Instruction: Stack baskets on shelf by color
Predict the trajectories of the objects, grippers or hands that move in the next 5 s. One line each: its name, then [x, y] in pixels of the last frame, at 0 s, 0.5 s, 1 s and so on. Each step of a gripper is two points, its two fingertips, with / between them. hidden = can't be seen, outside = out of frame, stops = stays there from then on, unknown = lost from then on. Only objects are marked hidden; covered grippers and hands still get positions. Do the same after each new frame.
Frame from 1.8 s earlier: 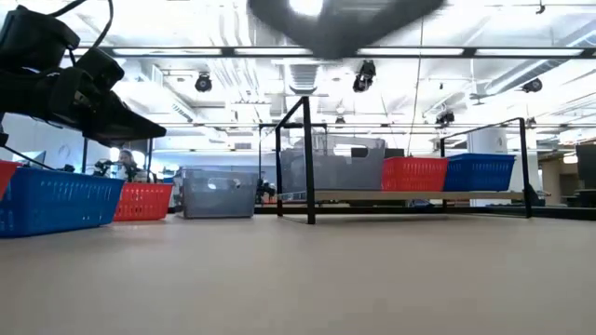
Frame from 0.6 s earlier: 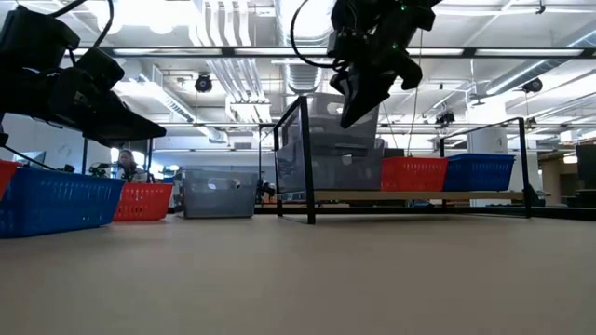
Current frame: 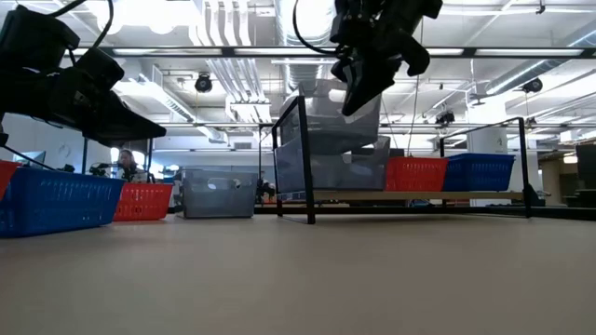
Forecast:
translucent gray bin: [331, 117] [332, 99] [333, 107] [334, 115] [336, 124] [337, 133] [336, 141] [336, 149] [332, 155] stops
robot's right gripper: [348, 109]/[348, 109] [353, 97]/[353, 97] [354, 110]/[354, 110] [353, 107]/[353, 107] [357, 112]/[357, 113] [358, 114]/[353, 115] [360, 111]/[350, 115] [352, 146]/[345, 147] [348, 148]/[345, 148] [349, 125]/[344, 127] [369, 76]/[362, 83]

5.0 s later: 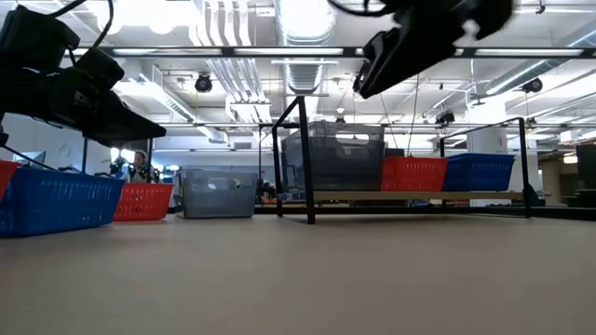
red plastic basket: [3, 184] [3, 184] [3, 184] [3, 184] [3, 184] [3, 184] [3, 184] [3, 184] [10, 195] [6, 192] [42, 186]
robot's left gripper: [161, 138]/[161, 138] [161, 138]/[161, 138] [167, 64]/[167, 64] outside outside outside outside outside outside outside outside
robot's right gripper: [369, 76]/[362, 83] [375, 72]/[366, 85] [329, 116]/[328, 120] [411, 59]/[403, 68] [477, 75]/[465, 85] [468, 85]/[458, 94] [447, 42]/[441, 48] [453, 42]/[446, 49] [457, 40]/[450, 48] [464, 45]/[456, 52] outside

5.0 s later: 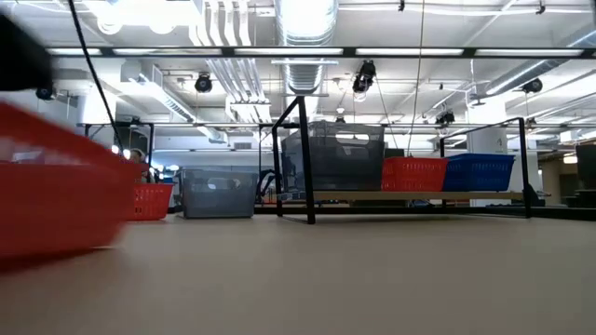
red plastic basket: [42, 186] [392, 161] [489, 189] [508, 200] [510, 200] [513, 199] [497, 99] [456, 77] [402, 124] [409, 143] [413, 163]
robot's left gripper: outside [474, 152]/[475, 152] [504, 145]/[517, 138] [490, 13]/outside outside [353, 42]/outside [351, 47]/outside [353, 42]/outside [360, 25]/outside [360, 25]/outside [362, 28]/outside
robot's right gripper: outside outside outside outside [518, 24]/[494, 45] [491, 139]/[480, 142] [586, 51]/[586, 51] [446, 55]/[446, 55] [418, 110]/[418, 110] [415, 133]/[415, 133] [424, 143]/[419, 142]

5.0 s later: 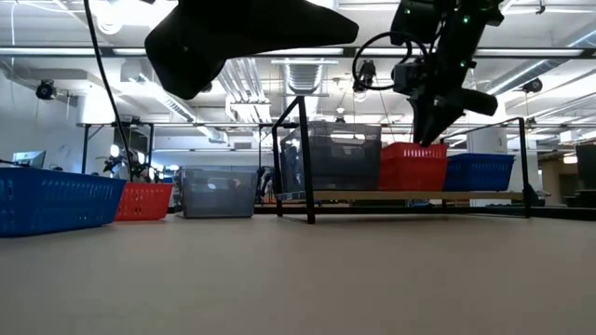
blue plastic basket: [51, 202] [51, 202] [51, 202] [51, 202] [51, 202] [54, 201] [110, 197] [365, 185] [466, 197] [476, 200] [476, 200]
robot's left gripper: [362, 28]/outside [362, 28]/outside outside outside outside outside [102, 194]/[101, 194] [461, 175]/[463, 174] [529, 148]/[550, 138] outside outside
robot's right gripper: [424, 143]/[419, 142] [417, 113]/[413, 113] [436, 73]/[427, 80] [499, 45]/[491, 52] [513, 100]/[501, 106] outside outside outside outside outside [502, 110]/[467, 115]

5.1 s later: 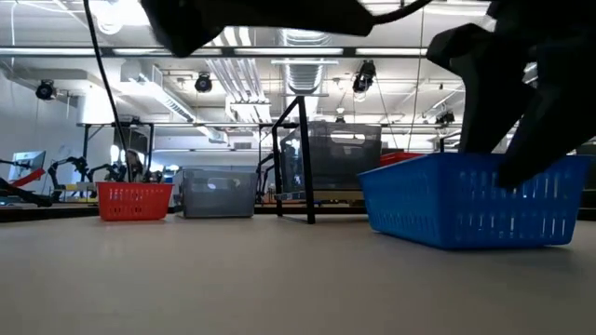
blue plastic basket: [476, 200] [475, 159] [466, 145] [456, 130] [457, 136] [461, 146] [464, 155] [466, 162] [469, 168] stops
robot's left gripper: [378, 24]/outside [367, 49]/outside [371, 43]/outside [371, 50]/outside [372, 50]/outside [372, 50]/outside [374, 48]/outside outside outside [113, 128]/[125, 132] [127, 173]/[138, 178]
robot's right gripper: [490, 130]/[460, 130] [511, 109]/[510, 109] [467, 69]/[467, 69] [473, 113]/[473, 113] [472, 132]/[472, 132] [471, 134]/[468, 134] [474, 132]/[462, 130] [454, 127]/[452, 128] [448, 62]/[448, 62] [586, 92]/[586, 92] outside

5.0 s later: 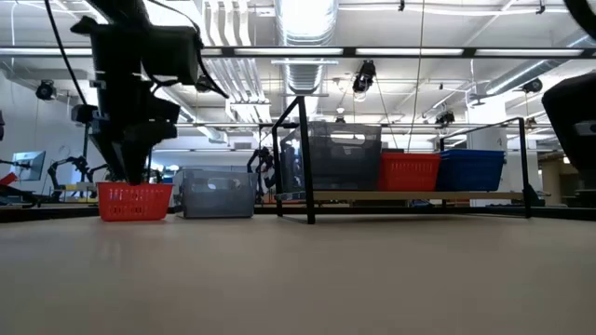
red plastic basket: [134, 201] [116, 193] [199, 142] [337, 128] [519, 149] [526, 201] [526, 201] [526, 201] [523, 185] [490, 150] [422, 119]
robot's left gripper: [127, 173]/[138, 178] [125, 188]/[126, 188] [159, 143]/[159, 143] [341, 56]/[341, 56] [552, 89]/[553, 89] [506, 120]/[551, 92] outside outside [391, 19]/outside [392, 18]/outside [390, 27]/outside
robot's right gripper: outside outside outside outside outside outside [577, 33]/[571, 37] [541, 79]/[511, 98] [538, 151]/[524, 153] [509, 51]/[508, 51] [435, 93]/[435, 93]

